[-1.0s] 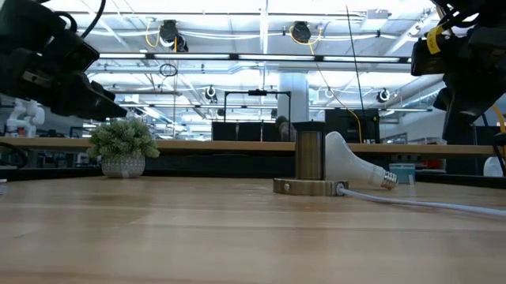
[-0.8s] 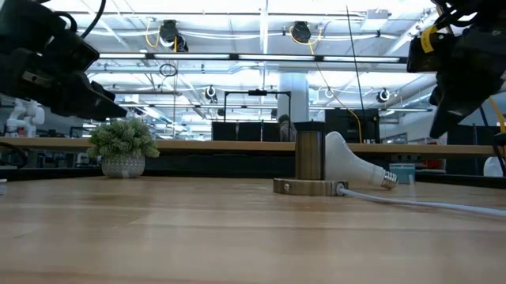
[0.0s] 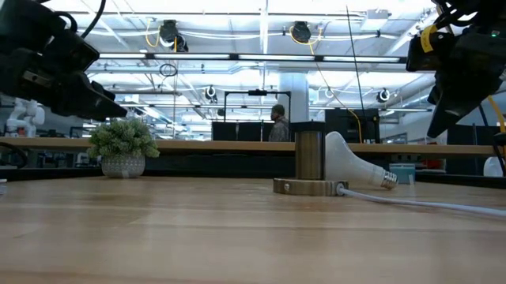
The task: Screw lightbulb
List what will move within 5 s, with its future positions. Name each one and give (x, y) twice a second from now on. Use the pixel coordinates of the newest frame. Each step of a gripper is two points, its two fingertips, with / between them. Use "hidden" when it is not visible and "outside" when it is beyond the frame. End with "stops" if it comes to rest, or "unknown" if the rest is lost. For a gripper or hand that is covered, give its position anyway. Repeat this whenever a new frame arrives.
robot's right gripper: (432, 135)/(432, 136) (408, 110)/(407, 111) (405, 73)/(402, 74) (401, 65)/(399, 66) (415, 59)/(412, 61) stops

